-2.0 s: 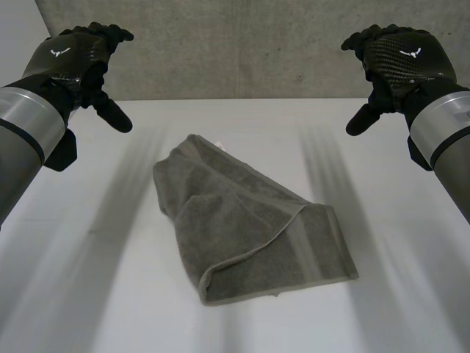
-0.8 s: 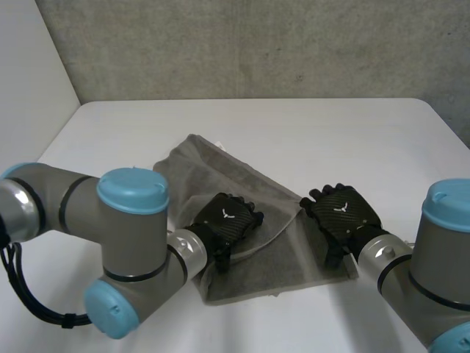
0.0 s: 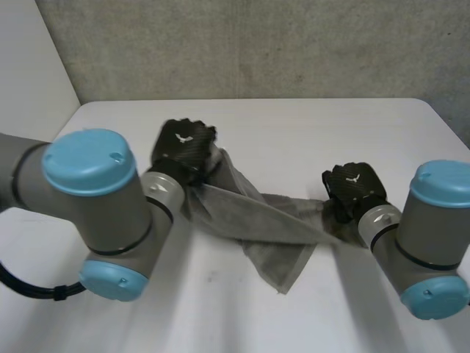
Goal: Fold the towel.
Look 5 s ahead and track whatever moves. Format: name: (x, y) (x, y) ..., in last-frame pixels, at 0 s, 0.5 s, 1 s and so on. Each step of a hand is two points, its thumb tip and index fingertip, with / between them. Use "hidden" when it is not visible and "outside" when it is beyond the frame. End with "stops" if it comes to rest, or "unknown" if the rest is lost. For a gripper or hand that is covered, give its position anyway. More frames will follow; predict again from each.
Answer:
gray towel: (256, 215) (241, 220) (238, 217) (242, 215) (250, 212) (258, 209) (256, 209) (254, 209) (254, 211) (247, 118) (232, 123)
left robot hand: (206, 174)/(214, 143) (157, 202)/(164, 173) (160, 194)/(167, 165) (161, 199)/(172, 170) (162, 212)/(179, 182) (162, 226)/(187, 194) (169, 229)/(195, 199) (175, 233)/(204, 204) (167, 229)/(193, 202) outside (145, 209)/(156, 183)
right robot hand: (340, 218)/(328, 188) (346, 257)/(330, 216) (310, 287)/(294, 244) (312, 277)/(298, 238) (340, 242)/(328, 212) (369, 206)/(359, 185) (367, 212)/(356, 189) (365, 217)/(352, 193) (364, 229)/(345, 206) outside (328, 191)/(312, 162)

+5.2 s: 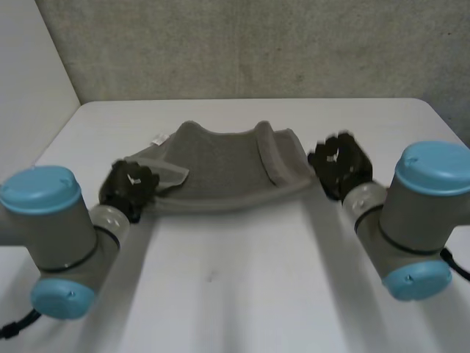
gray towel: (225, 168) (238, 182) (242, 183) (242, 184) (241, 185) (241, 185) (245, 177) (259, 139) (248, 124) (237, 110) (234, 137)
left robot hand: (145, 209)/(156, 183) (146, 214)/(170, 176) (145, 220)/(177, 177) (155, 223)/(191, 190) (169, 216)/(202, 196) (172, 218)/(201, 203) (163, 204)/(186, 190) (111, 130)/(134, 108) (112, 128)/(131, 105) (114, 126)/(128, 101) (114, 168)/(127, 146)
right robot hand: (328, 191)/(312, 162) (352, 214)/(337, 185) (364, 214)/(350, 185) (367, 214)/(352, 185) (365, 217)/(351, 188) (364, 218)/(350, 190) (372, 200)/(356, 169) (407, 123)/(387, 80) (390, 115)/(372, 74) (373, 107)/(358, 69) (369, 150)/(354, 116)

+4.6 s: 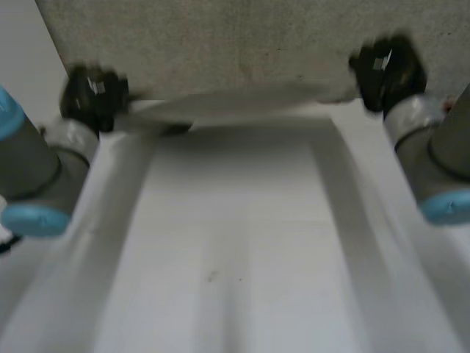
gray towel: (235, 107) (234, 144) (232, 182) (235, 178) (237, 112) (240, 99) (246, 153) (251, 207) (249, 199) (247, 190) (246, 190)
left robot hand: (115, 126)/(127, 101) (113, 178)/(127, 157) (112, 230)/(126, 213) (93, 175)/(108, 149) outside outside outside (115, 211)/(133, 188) (124, 181)/(145, 147) (132, 151)/(156, 107) (138, 189)/(152, 120)
right robot hand: (369, 105)/(355, 68) (369, 161)/(354, 128) (369, 216)/(353, 188) (393, 171)/(373, 142) outside outside outside (394, 215)/(371, 190) (384, 187)/(363, 147) (374, 159)/(355, 104) (387, 218)/(370, 174)

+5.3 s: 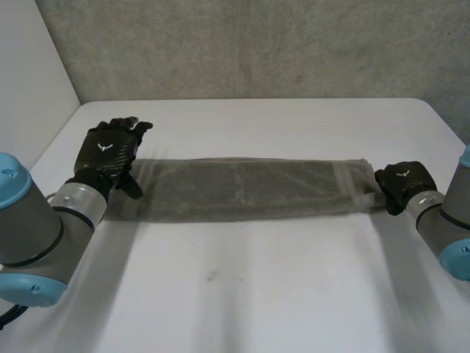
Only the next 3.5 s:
gray towel: (245, 189) (325, 204) (289, 202) (262, 203) (259, 201) (244, 198) (242, 209) (245, 210)
left robot hand: (139, 196)/(150, 126) (139, 197)/(151, 127) (138, 193)/(149, 122) (146, 191)/(158, 119) (176, 205)/(193, 134) (168, 202)/(182, 130) (188, 193)/(200, 121) (217, 234)/(222, 175)
right robot hand: (392, 211)/(380, 182) outside (343, 163)/(324, 120) (254, 204)/(224, 156) (321, 230)/(306, 194) (239, 217)/(212, 172) (266, 200)/(245, 135) (274, 223)/(258, 174)

